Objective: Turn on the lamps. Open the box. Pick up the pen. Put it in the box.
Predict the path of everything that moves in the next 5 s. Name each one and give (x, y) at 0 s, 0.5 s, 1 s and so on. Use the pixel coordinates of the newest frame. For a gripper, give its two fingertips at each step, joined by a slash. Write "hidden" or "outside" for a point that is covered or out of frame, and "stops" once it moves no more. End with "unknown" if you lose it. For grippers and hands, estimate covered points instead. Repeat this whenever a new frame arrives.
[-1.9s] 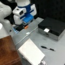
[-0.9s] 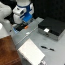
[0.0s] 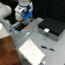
gripper: (22, 21)/(28, 17) (21, 22)/(26, 18) (20, 23)/(25, 19) (21, 25)/(26, 21) (21, 26)/(26, 22) (23, 25)/(24, 24) (23, 26)/(23, 26) (23, 27)/(23, 27) (23, 27)/(24, 27) (24, 29)/(24, 29) (25, 30)/(25, 30)

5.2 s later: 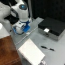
gripper: (25, 31)/(25, 31) (25, 32)/(25, 32) (26, 33)/(26, 33) (26, 33)/(26, 33) (26, 34)/(26, 34) (26, 34)/(26, 34) (25, 32)/(25, 32) (25, 30)/(25, 30) (24, 29)/(24, 29) (23, 27)/(23, 27) (22, 28)/(26, 25)

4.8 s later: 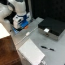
gripper: (23, 27)/(25, 26) (22, 28)/(27, 24) (24, 27)/(30, 23) (31, 27)/(36, 22) (34, 28)/(40, 23) (36, 28)/(42, 22) (38, 30)/(43, 23) (40, 32)/(44, 25) (42, 33)/(46, 25) (43, 33)/(46, 26) (44, 34)/(47, 27)

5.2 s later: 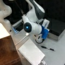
black box lid: (53, 25) (53, 25) (53, 25) (53, 25) (53, 25) (53, 25) (53, 25) (53, 25) (53, 24) (53, 23) (54, 19)
gripper: (44, 35)/(47, 27) (44, 34)/(48, 26) (45, 34)/(48, 26) (46, 33)/(49, 25) (46, 32)/(49, 25) (46, 31)/(48, 28) (47, 30)/(47, 29) (47, 29)/(47, 29) (47, 28)/(47, 27) (47, 26)/(48, 25) (49, 20)/(49, 19)

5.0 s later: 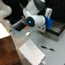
black box lid: (54, 19) (55, 18) (55, 16) (57, 14) (57, 13) (58, 13) (58, 13) (58, 13) (59, 12) (60, 12) (60, 12)
gripper: (49, 20)/(49, 19) (50, 17)/(50, 17) (52, 14)/(52, 14) (54, 10)/(55, 9) (56, 8)/(56, 7) (57, 6)/(58, 5) (57, 8)/(58, 2) (56, 9)/(58, 0) (57, 7)/outside (57, 7)/outside (53, 10)/(56, 2)

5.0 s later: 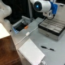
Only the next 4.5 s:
gripper: (53, 10)/(56, 2) (51, 13)/(54, 5) (49, 18)/(52, 10) (47, 21)/(50, 14) (45, 25)/(48, 18) (42, 29)/(46, 23) (41, 34)/(45, 27) (42, 36)/(46, 30) (44, 39)/(46, 32) (48, 40)/(45, 34)

